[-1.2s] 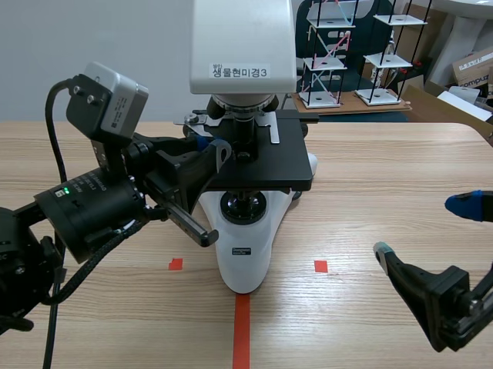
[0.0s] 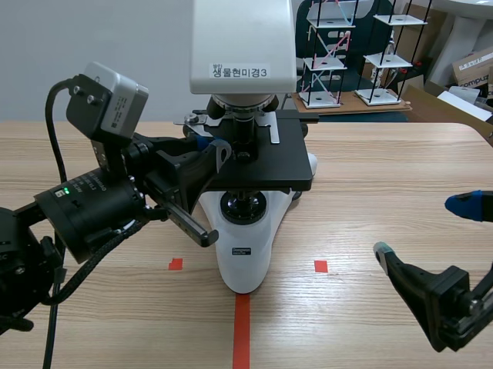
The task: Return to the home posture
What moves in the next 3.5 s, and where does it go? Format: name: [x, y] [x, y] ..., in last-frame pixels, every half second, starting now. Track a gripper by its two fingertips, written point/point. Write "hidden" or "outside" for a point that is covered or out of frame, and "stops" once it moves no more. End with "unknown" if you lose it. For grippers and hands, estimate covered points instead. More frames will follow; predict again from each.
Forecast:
robot's left gripper: [223, 151]/[223, 151] [170, 166]/[170, 166] [43, 208]/[43, 208] outside/[12, 275] outside/[9, 271] outside/[13, 274] stops

